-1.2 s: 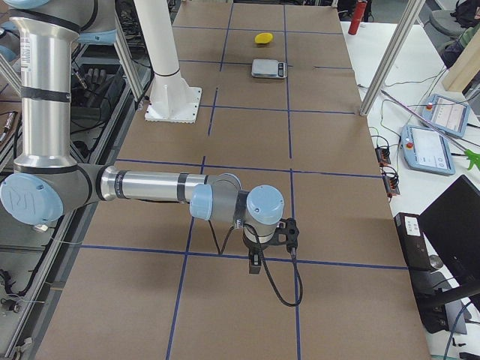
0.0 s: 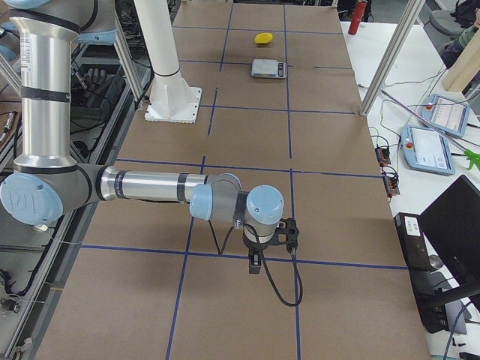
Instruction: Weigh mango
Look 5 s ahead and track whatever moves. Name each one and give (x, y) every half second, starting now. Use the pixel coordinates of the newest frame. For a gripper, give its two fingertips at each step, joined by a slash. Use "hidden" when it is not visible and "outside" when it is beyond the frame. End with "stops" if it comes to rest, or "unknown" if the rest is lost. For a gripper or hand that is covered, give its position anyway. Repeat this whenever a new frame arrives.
yellow mango: (263, 38) (263, 38) (263, 38) (263, 38) (267, 38) (271, 39) (269, 49) (268, 59) stops
right gripper: outside outside (271, 38)/(266, 32) (268, 42)/(264, 36) (270, 43)/(266, 36) (274, 44)/(270, 37) (272, 54)/(268, 47) (271, 63)/(267, 56) (273, 62)/(268, 55) (278, 51)/(273, 44) (286, 25)/(282, 17)

